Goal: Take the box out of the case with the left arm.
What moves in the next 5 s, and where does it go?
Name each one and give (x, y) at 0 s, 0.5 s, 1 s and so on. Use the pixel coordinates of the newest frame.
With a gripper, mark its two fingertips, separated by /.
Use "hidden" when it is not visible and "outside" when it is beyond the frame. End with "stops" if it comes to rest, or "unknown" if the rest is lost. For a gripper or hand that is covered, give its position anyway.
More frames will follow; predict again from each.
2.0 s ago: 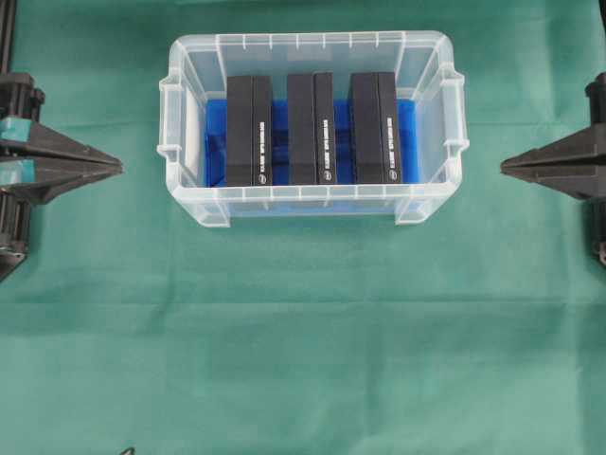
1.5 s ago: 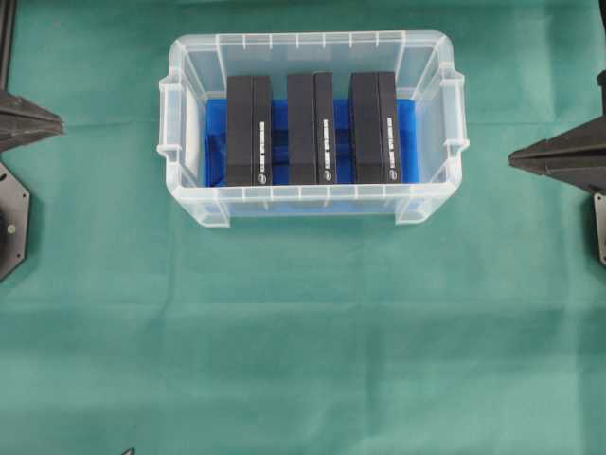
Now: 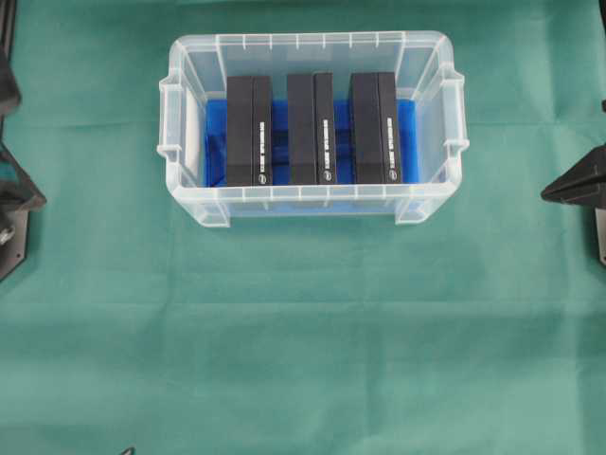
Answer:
left gripper: (44, 202)/(45, 198) outside outside outside (0, 109)/(16, 112) (0, 119)/(39, 127) (0, 118)/(53, 127) (8, 113)/(66, 123) (62, 109)/(123, 117) (130, 105)/(193, 112) (218, 111)/(281, 120)

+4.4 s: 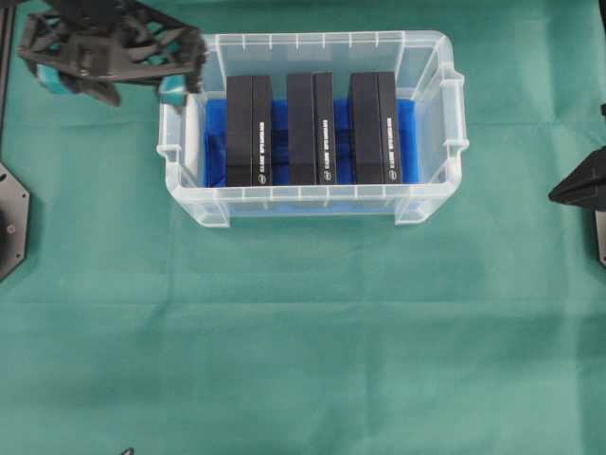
left gripper: (116, 104)/(178, 111) (203, 110)/(266, 119) (262, 112)/(326, 120) (279, 114)/(341, 121) (286, 115)/(347, 121) (286, 118)/(347, 124) (285, 118)/(346, 125) (280, 121)/(340, 127) (277, 128)/(337, 134) (279, 131)/(336, 136) (277, 135)/(335, 139)

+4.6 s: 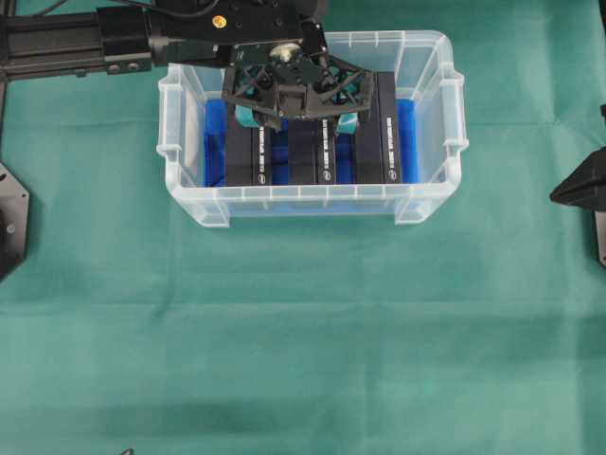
black camera box: (312, 133) (310, 133) (309, 133) (310, 133) (305, 132) (307, 124) (312, 104) (307, 89) (298, 81) stops
left gripper: (279, 131)/(336, 136) (276, 136)/(335, 139) (277, 138)/(334, 141) (281, 139)/(333, 139) (278, 138)/(329, 137) (278, 124)/(332, 123) (280, 91)/(338, 89) (272, 69)/(334, 66) (263, 60)/(327, 58) stops
right gripper: (550, 195)/(551, 199) (550, 193)/(550, 197) (549, 191)/(550, 195) (549, 191)/(550, 195) (550, 191)/(551, 195) (552, 191)/(553, 195) (553, 191)/(554, 195) (553, 189)/(554, 193) (553, 186)/(554, 189) stops

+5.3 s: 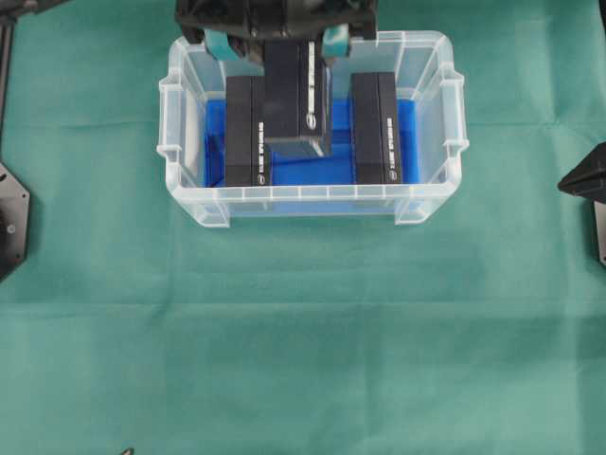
black camera box: (297, 85) (300, 204) (292, 307) (297, 326) (300, 323) (297, 320) (314, 321) stops
left gripper: (262, 64)/(327, 63) (266, 201)/(333, 205) (258, 317)/(324, 322) (268, 335)/(328, 339) (274, 329)/(327, 333) (272, 326)/(321, 329) (274, 328)/(339, 332) (271, 323)/(340, 325) (251, 302)/(328, 299) (214, 288)/(292, 293) (103, 281)/(173, 288)

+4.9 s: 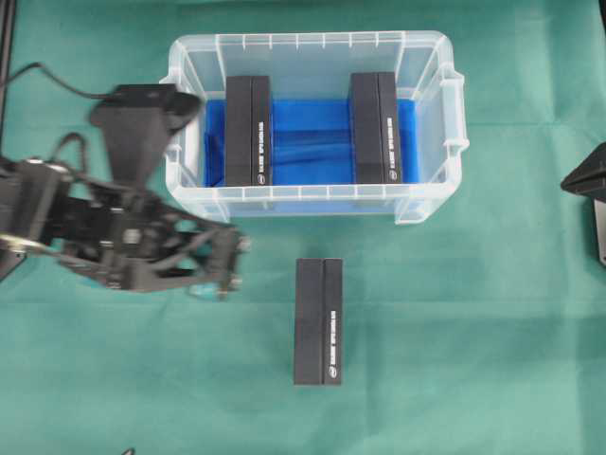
left gripper: (123, 283)/(192, 290) (30, 273)/(102, 282) (38, 197)/(102, 202) (32, 133)/(97, 135) (30, 120)/(96, 122) (81, 117)/(147, 122) (151, 118)/(218, 124) (194, 119)/(260, 126) (195, 120)/(261, 127) (201, 127)/(264, 133) (210, 140)/(268, 146)

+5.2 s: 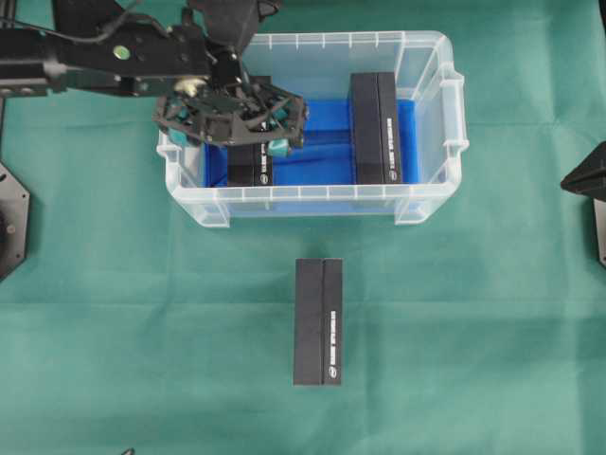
black camera box: (250, 134) (251, 134) (251, 134) (251, 134) (248, 131) (228, 118) (199, 108) (187, 95) stops
left gripper: (214, 144)/(270, 150) (221, 147)/(276, 154) (222, 148)/(274, 154) (223, 149)/(272, 155) (221, 145)/(267, 151) (192, 113)/(240, 118) (153, 73)/(203, 74) (137, 54)/(187, 54) stops

